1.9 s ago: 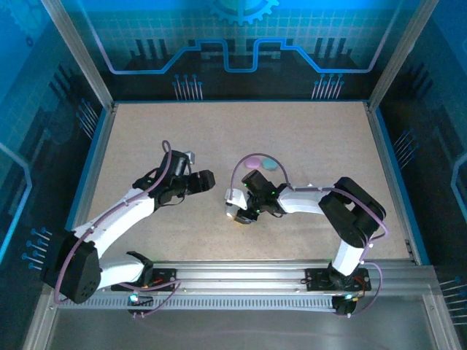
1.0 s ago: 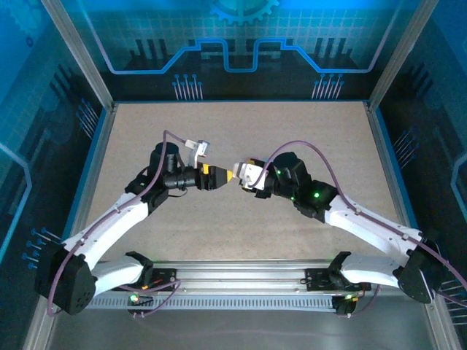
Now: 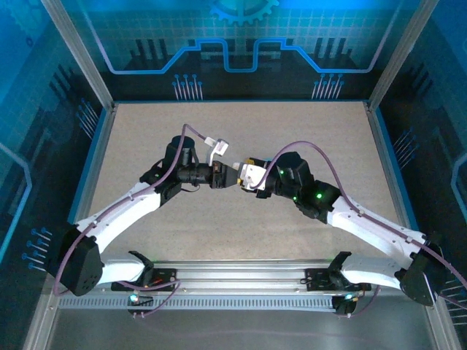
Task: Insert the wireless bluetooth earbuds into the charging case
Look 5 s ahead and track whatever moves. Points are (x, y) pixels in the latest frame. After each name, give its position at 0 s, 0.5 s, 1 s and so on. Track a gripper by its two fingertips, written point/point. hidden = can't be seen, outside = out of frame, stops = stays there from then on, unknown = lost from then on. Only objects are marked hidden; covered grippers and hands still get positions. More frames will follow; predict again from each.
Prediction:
white charging case: (239, 171) (239, 171) (238, 170) (236, 170) (237, 163) stops
robot's left gripper: (241, 174)/(244, 176) (242, 173)/(244, 175) (242, 171)/(244, 173) (238, 166)/(240, 171) (239, 161)/(241, 166) stops
robot's right gripper: (242, 178)/(245, 165) (241, 178)/(245, 165) (242, 180)/(247, 162) (256, 155)/(266, 141) (249, 161)/(255, 150) (244, 163)/(251, 153) (244, 158)/(251, 148) (244, 153)/(252, 144) (260, 145)/(271, 135) (316, 159)/(328, 166) (311, 178)/(323, 184)

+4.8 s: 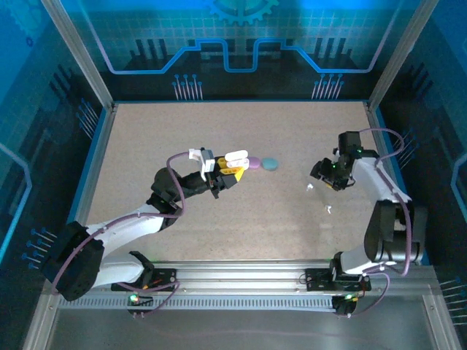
white charging case: (237, 160) (237, 161) (237, 161) (237, 162) (237, 162) (236, 162) (236, 163) (236, 163) (238, 163) (240, 163) (246, 164)
robot's left gripper: (241, 162)/(243, 167) (241, 163)/(243, 169) (240, 163)/(242, 169) (240, 164)/(242, 169) (240, 164)/(242, 169) (240, 164)/(242, 170) (240, 165)/(242, 170) (240, 165)/(242, 170) (240, 165)/(242, 170) (241, 165)/(243, 170) (250, 168)/(253, 172)
robot's right gripper: (314, 176)/(325, 183) (308, 180)/(319, 185) (306, 182)/(316, 186) (306, 183)/(315, 186) (306, 185)/(314, 187) (302, 185)/(308, 185) (300, 185)/(309, 186) (301, 184)/(309, 186) (302, 184)/(308, 185) (297, 161)/(302, 162) (284, 137)/(290, 137)

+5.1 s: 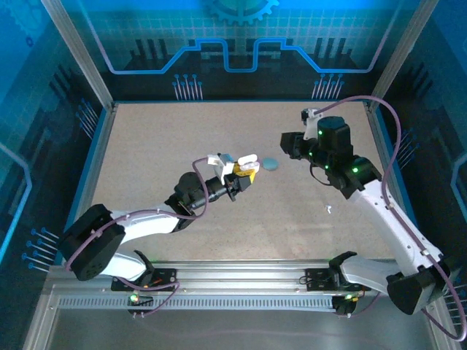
white charging case: (248, 164) (251, 156) (250, 156) (250, 156) (250, 155) (250, 154) (251, 155) (251, 155) (249, 155) stops
robot's left gripper: (251, 166)/(254, 170) (255, 159)/(258, 163) (255, 156)/(258, 160) (254, 155)/(258, 159) (253, 154)/(257, 158) (253, 155)/(257, 158) (254, 156)/(258, 160) (254, 156)/(258, 160) (254, 155)/(258, 159) (251, 155)/(255, 160) (249, 155)/(253, 160)
robot's right gripper: (283, 136)/(289, 136) (261, 143)/(266, 141) (248, 149)/(253, 147) (247, 150)/(252, 147) (245, 153)/(250, 150) (245, 155)/(250, 151) (245, 159)/(251, 154) (245, 161)/(253, 153) (247, 156)/(257, 149) (270, 144)/(284, 137) (322, 164)/(335, 172)

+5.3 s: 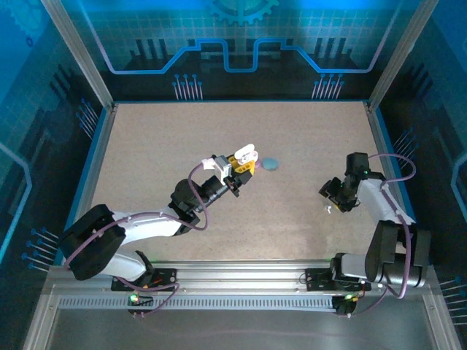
white earbud: (329, 209) (328, 209) (327, 209) (314, 206) (309, 202) (310, 202) (309, 202) (298, 201) (298, 201) (297, 201) (292, 200)
robot's right gripper: (323, 194)/(334, 203) (323, 201)/(332, 208) (320, 202)/(328, 208) (308, 201)/(316, 205) (299, 200)/(307, 202) (308, 195)/(316, 199) (306, 199)/(312, 202) (290, 193)/(298, 195) (295, 196)/(305, 200) (292, 197)/(301, 201) (289, 195)/(297, 198)

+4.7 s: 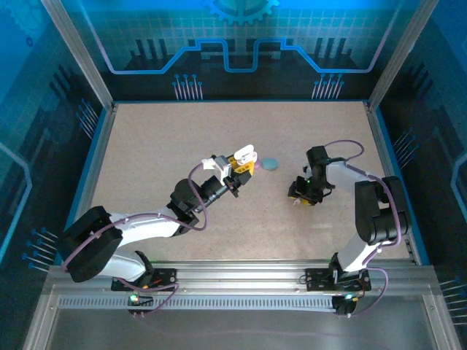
white earbud: (296, 201) (290, 200) (288, 200) (288, 199) (290, 202) (290, 203) (290, 203) (290, 203) (290, 203) (289, 202) (287, 205)
robot's right gripper: (291, 197)/(301, 201) (286, 193)/(294, 197) (280, 192)/(288, 196) (282, 194)/(291, 196) (286, 196)/(294, 198) (290, 197)/(299, 200) (286, 196)/(294, 199) (280, 194)/(288, 195) (285, 194)/(294, 195) (285, 198)/(293, 199) (277, 199)/(285, 199)

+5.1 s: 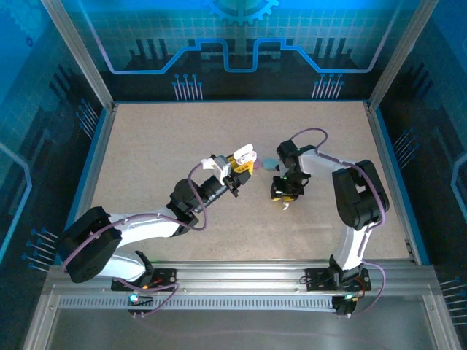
robot's right gripper: (275, 199)/(284, 200) (275, 197)/(285, 197) (280, 199)/(291, 201) (281, 202)/(290, 204) (282, 203)/(290, 205) (282, 203)/(290, 205) (283, 202)/(290, 204) (283, 202)/(289, 203) (284, 163)/(290, 163) (272, 145)/(278, 142) (255, 147)/(260, 144)

